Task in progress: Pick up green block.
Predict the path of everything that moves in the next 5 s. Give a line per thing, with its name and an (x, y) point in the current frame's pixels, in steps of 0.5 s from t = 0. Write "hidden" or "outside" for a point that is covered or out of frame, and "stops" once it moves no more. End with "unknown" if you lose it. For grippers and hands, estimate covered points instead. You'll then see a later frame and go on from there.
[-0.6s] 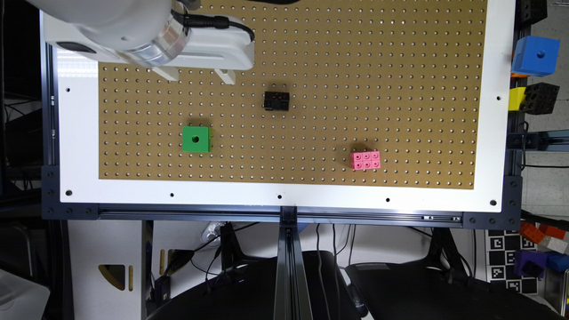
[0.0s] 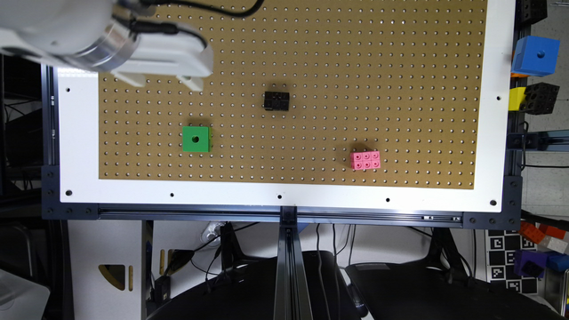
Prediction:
gripper: (166, 78) (152, 110) (151, 114) (165, 123) (178, 128) (181, 136) (188, 142) (191, 141) (195, 141) (197, 142) (198, 150)

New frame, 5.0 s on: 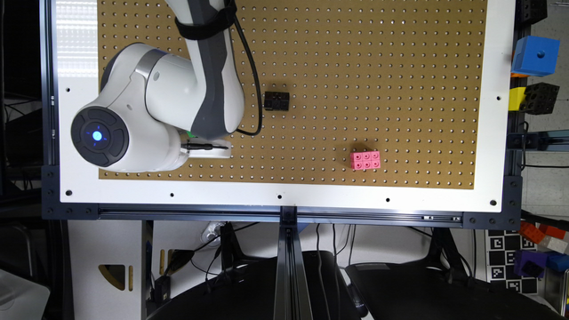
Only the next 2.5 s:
gripper: (198, 150) (197, 150) (197, 150) (196, 150) (187, 150) (175, 148)

